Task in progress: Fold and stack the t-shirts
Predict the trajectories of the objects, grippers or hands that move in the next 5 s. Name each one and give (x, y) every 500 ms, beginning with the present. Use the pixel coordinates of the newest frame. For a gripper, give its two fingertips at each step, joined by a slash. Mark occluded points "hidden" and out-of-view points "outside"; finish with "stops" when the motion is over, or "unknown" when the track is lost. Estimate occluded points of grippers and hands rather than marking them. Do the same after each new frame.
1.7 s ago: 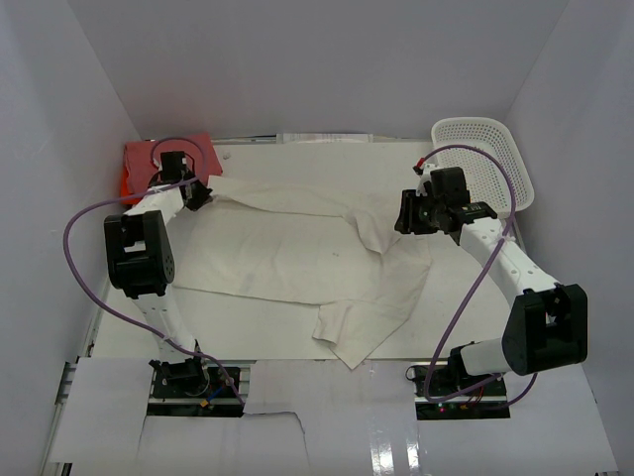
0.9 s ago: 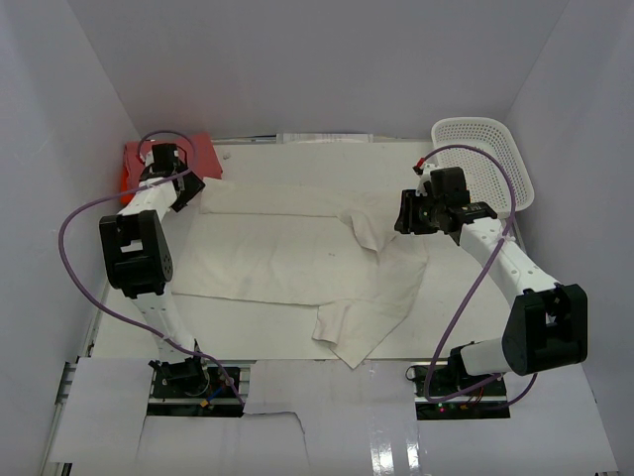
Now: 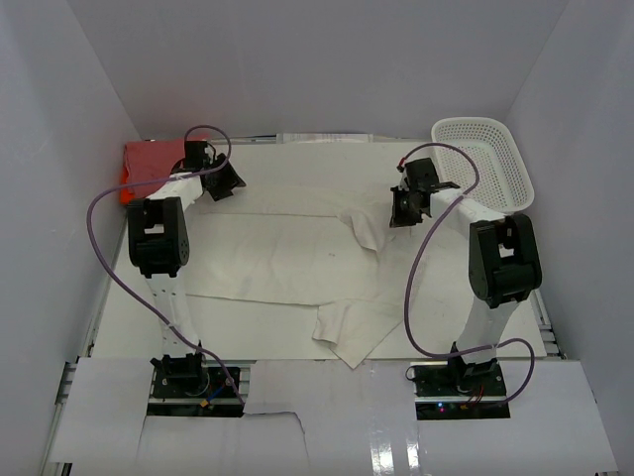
white t-shirt: (307, 259) (309, 259) (319, 259) stops
robot's left gripper: (233, 193)/(245, 184) (229, 197)/(242, 189) (236, 205)/(250, 198) (235, 205)/(250, 198) (248, 158)/(262, 149) (302, 172)/(315, 164) (334, 169)/(343, 161) (349, 186)/(356, 177) (352, 199)/(360, 191) (349, 208)/(357, 200) (348, 208)/(355, 200)
robot's right gripper: (392, 225)/(392, 225) (393, 230)/(393, 230) (405, 225)/(405, 225) (401, 216)/(414, 217) (373, 247)/(387, 253) (357, 242)/(372, 255) (362, 241)/(376, 256) (362, 236)/(376, 252) (362, 228)/(376, 244) (361, 223)/(375, 238) (355, 214)/(367, 227)

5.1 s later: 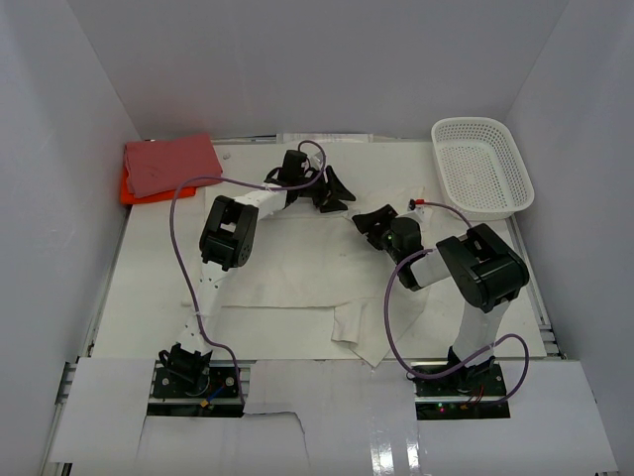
robot's left gripper: (347, 208)/(355, 199) (341, 206)/(348, 197) (337, 204)/(343, 194) (336, 205)/(343, 195) (335, 205)/(342, 195) (335, 205)/(341, 195) (334, 204)/(340, 194) (334, 204)/(340, 194) (333, 205)/(339, 194) (332, 204)/(338, 193) (327, 202)/(333, 191)
robot's right gripper: (354, 216)/(364, 225) (351, 221)/(352, 222) (360, 234)/(360, 236) (365, 225)/(365, 233) (365, 226)/(375, 236) (352, 242)/(367, 247) (346, 244)/(362, 249) (341, 225)/(355, 229) (350, 219)/(350, 219) (361, 215)/(361, 215) (364, 212)/(364, 212)

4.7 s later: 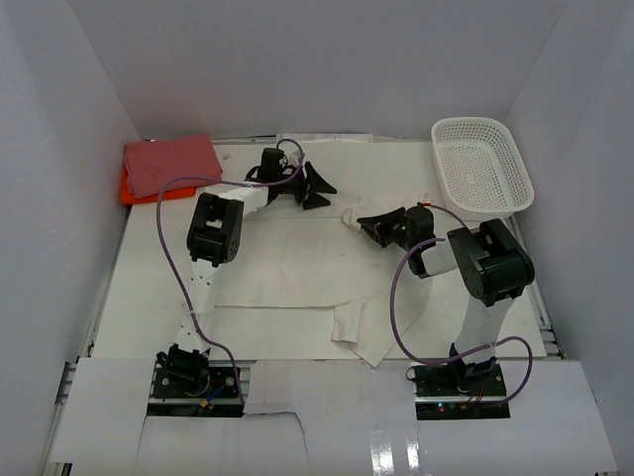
robot's right gripper: (360, 219)/(360, 219) (366, 209)/(366, 209) (363, 205)/(363, 205) (368, 228)/(370, 234) (371, 222)/(380, 225) (352, 249)/(365, 248) (345, 249)/(361, 242) (361, 235)/(368, 231) (377, 226)/(377, 226) (394, 250)/(414, 238) (371, 238)/(385, 232)

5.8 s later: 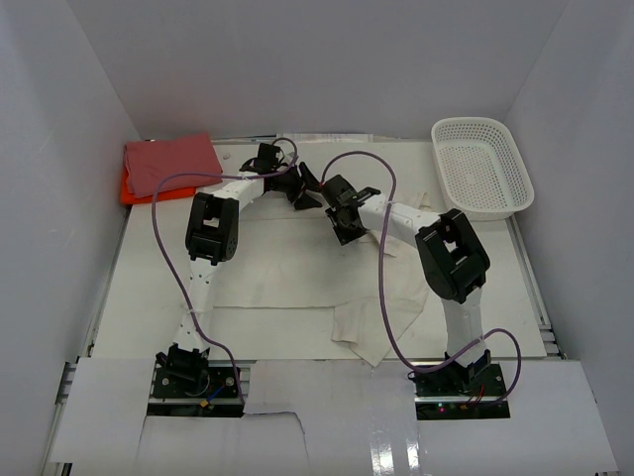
robot's right gripper: (348, 240)/(358, 235) (355, 234)/(362, 231) (356, 238)/(360, 236) (357, 237)/(357, 237) (348, 241)/(348, 241) (341, 243)/(343, 242) (362, 221)/(375, 219) (399, 190)/(410, 189) (414, 199)/(414, 199) (420, 193)/(421, 193) (413, 188)/(422, 189)

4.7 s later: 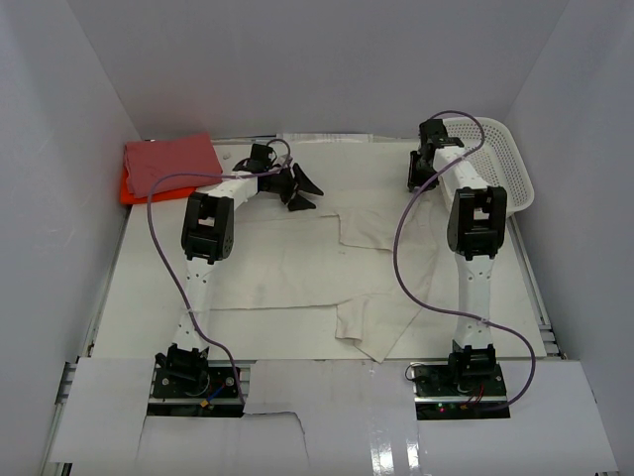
robot's left gripper: (314, 207)/(322, 194) (313, 197)/(321, 184) (358, 216)/(368, 204) (359, 227)/(369, 215) (356, 232)/(366, 221) (355, 233)/(365, 222) (354, 232)/(363, 221) stops
robot's right gripper: (413, 190)/(420, 191) (409, 192)/(418, 193) (401, 220)/(401, 220) (396, 227)/(396, 227) (411, 224)/(411, 224) (399, 239)/(407, 241) (384, 250)/(391, 252) (385, 248)/(391, 250) (386, 243)/(392, 245) stops

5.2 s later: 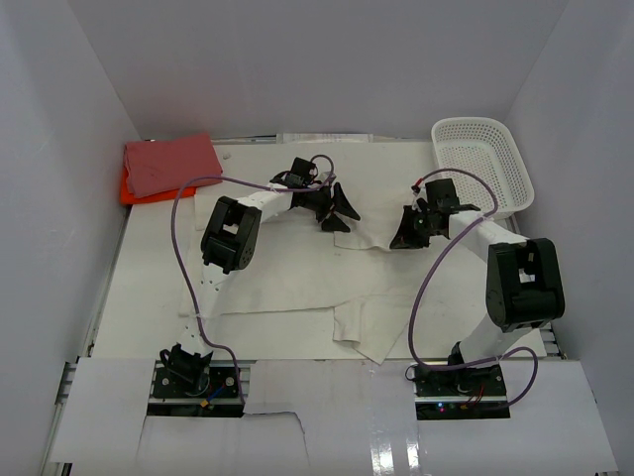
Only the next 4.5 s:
robot's left gripper: (349, 230)/(359, 219) (343, 226)/(352, 214) (337, 226)/(346, 214) (280, 223)/(293, 215) (215, 257)/(227, 242) (201, 274)/(209, 257) (192, 276)/(199, 259) (193, 277)/(199, 260) (194, 292)/(200, 274) (177, 309)/(182, 299)
robot's right gripper: (392, 246)/(392, 246) (394, 267)/(396, 267) (394, 253)/(400, 254) (385, 279)/(394, 277) (380, 330)/(391, 326) (379, 355)/(391, 350) (377, 359)/(388, 354) (379, 356)/(379, 356) (370, 340)/(370, 340) (366, 327)/(366, 327)

